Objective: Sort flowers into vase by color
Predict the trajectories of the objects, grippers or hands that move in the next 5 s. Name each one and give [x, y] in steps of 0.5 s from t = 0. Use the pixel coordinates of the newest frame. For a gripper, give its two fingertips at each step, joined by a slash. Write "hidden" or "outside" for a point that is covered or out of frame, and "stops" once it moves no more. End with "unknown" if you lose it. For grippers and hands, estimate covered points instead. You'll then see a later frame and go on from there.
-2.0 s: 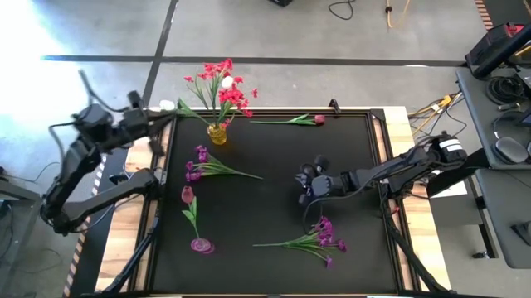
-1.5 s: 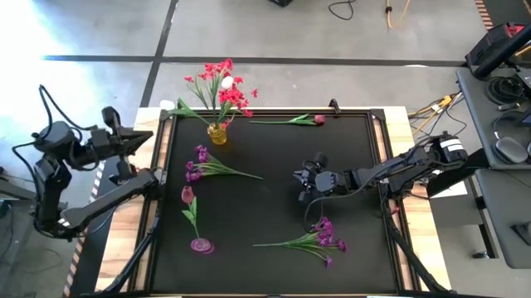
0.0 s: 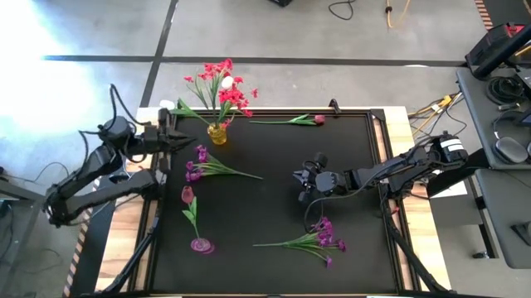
left gripper: [196, 138]/[196, 141] [206, 154]/[206, 157] [216, 168]/[216, 172] [225, 178]/[224, 182] [214, 168]/[214, 172] [204, 158]/[204, 162] [193, 148]/[193, 152] [190, 147]/[190, 150] [188, 149]/[188, 151] [187, 150]/[187, 152] [177, 145]/[177, 147]
right gripper: [292, 175]/[293, 172] [293, 176]/[294, 173] [294, 176]/[295, 173] [295, 177]/[297, 174] [286, 180]/[288, 175] [277, 184]/[279, 176] [268, 187]/[270, 177] [238, 182]/[239, 167] [226, 177]/[227, 165] [226, 172]/[226, 167] [224, 171]/[224, 168]

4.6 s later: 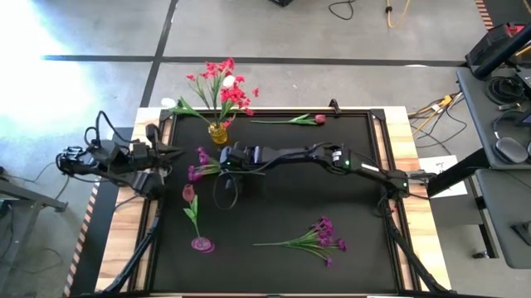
purple flower bunch: [213, 167] [211, 168] [228, 161] [241, 173] [225, 212] [213, 228] [202, 244] [198, 254] [204, 253] [211, 253] [195, 257]
left gripper: [187, 150]/[187, 152] [175, 143]/[175, 146] [178, 146]/[178, 148] [178, 146]/[178, 148] [178, 146]/[178, 148] [178, 148]/[178, 150] [178, 150]/[178, 152] stops
right gripper: [226, 171]/[226, 168] [223, 171]/[223, 168] [248, 168]/[248, 165] [254, 182]/[254, 179] [233, 214]/[232, 210] [223, 226]/[222, 223] [213, 239]/[212, 236] [209, 246]/[208, 243] [215, 245]/[214, 242] [220, 244]/[220, 240] [205, 248]/[205, 245]

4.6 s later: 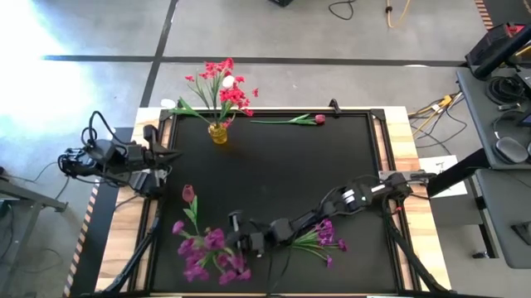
purple flower bunch: [212, 252] [190, 258] [182, 247] [180, 246] [204, 227] [234, 212] [253, 208] [247, 185] [233, 158] [220, 158] [209, 157]
left gripper: [183, 152]/[183, 155] [181, 151]/[181, 153] [181, 151]/[181, 153] [181, 151]/[181, 154] [186, 153]/[186, 156] [197, 155]/[197, 158] [212, 153]/[212, 156] [223, 149]/[222, 157] [230, 153]/[227, 167] [227, 155]/[223, 170] [224, 158]/[219, 173]
right gripper: [222, 243]/[221, 240] [201, 250]/[201, 246] [193, 240]/[192, 237] [192, 238]/[191, 235] [223, 220]/[223, 217] [255, 205]/[255, 202] [268, 202]/[268, 199] [261, 187]/[261, 184] [244, 169]/[245, 165] [234, 168]/[235, 165] [226, 167]/[227, 164]

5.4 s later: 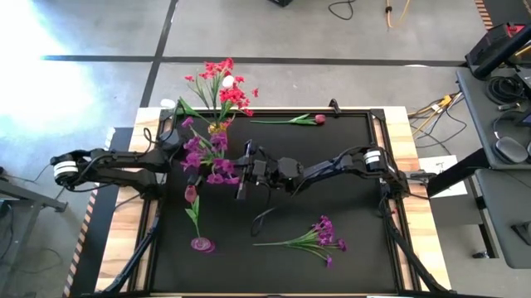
purple flower bunch: [209, 156] [209, 155] [216, 150] [216, 146] [202, 143] [179, 140] [156, 137] [151, 149] [153, 163] [158, 173] [148, 193]
left gripper: [224, 160]/[221, 171] [223, 165]/[222, 168] [224, 165]/[223, 168] [225, 163]/[224, 166] [214, 162]/[213, 165] [195, 161]/[194, 165] [176, 161]/[175, 164] [171, 173]/[169, 176] [170, 187]/[168, 190] [174, 195]/[172, 197] [164, 211]/[162, 213]
right gripper: [226, 166]/[227, 162] [226, 166]/[227, 162] [228, 172]/[230, 156] [233, 172]/[235, 158] [245, 170]/[247, 160] [261, 169]/[262, 161] [277, 167]/[278, 163] stops

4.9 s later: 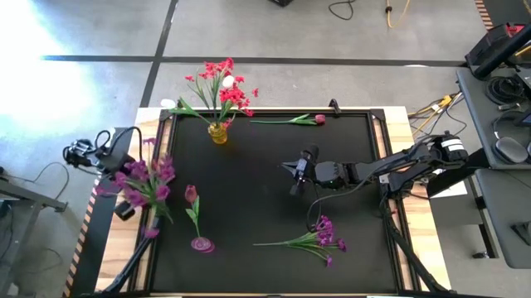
purple flower bunch: [144, 187] [163, 216] [182, 240] [183, 238] [185, 233] [199, 239] [212, 245] stops
left gripper: [162, 208]/[159, 210] [175, 224]/[172, 226] [189, 238]/[187, 241] [189, 237]/[187, 239] [191, 233]/[188, 235] [198, 232]/[191, 239] [201, 229]/[183, 248] [199, 230]/[180, 248] [195, 226]/[185, 236] [192, 222]/[189, 224] [192, 205]/[190, 207]
right gripper: [280, 166]/[281, 163] [280, 166]/[281, 163] [280, 166]/[281, 163] [280, 166]/[281, 163] [280, 166]/[281, 163] [280, 166]/[281, 163] [280, 166]/[281, 163] [282, 167]/[283, 163] [290, 170]/[293, 160] [299, 174]/[303, 157] [299, 154]/[302, 140]

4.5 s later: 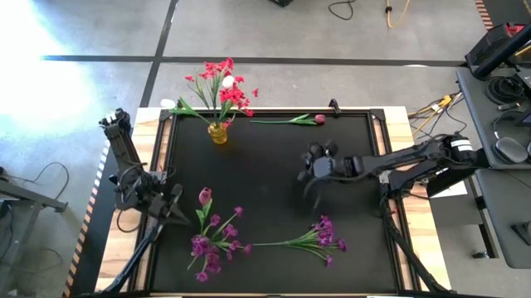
pink tulip with long stem: [295, 121] [295, 121] [295, 121] [298, 121] [303, 119] [299, 135] [281, 163] [258, 169] [251, 168] [248, 167] [246, 166]
pink tulip with green leaves: [203, 213] [203, 213] [203, 213] [203, 213] [203, 213] [203, 213] [203, 213] [203, 213] [213, 219] [215, 223] [215, 223]
left gripper: [192, 222]/[189, 224] [192, 205]/[190, 207] [192, 187]/[191, 190] [190, 178]/[190, 180] [187, 171]/[187, 174] [184, 173]/[184, 175] [189, 172]/[188, 176] [204, 163]/[202, 175] [232, 159]/[230, 175] [246, 160]/[245, 174] [246, 165]/[246, 169]
right gripper: [299, 174]/[303, 157] [299, 154]/[302, 140] [300, 135]/[302, 122] [302, 125]/[303, 118] [306, 122]/[307, 118] [300, 138]/[300, 134] [280, 165]/[280, 161] [260, 171]/[258, 166] [256, 168]/[254, 164] stops

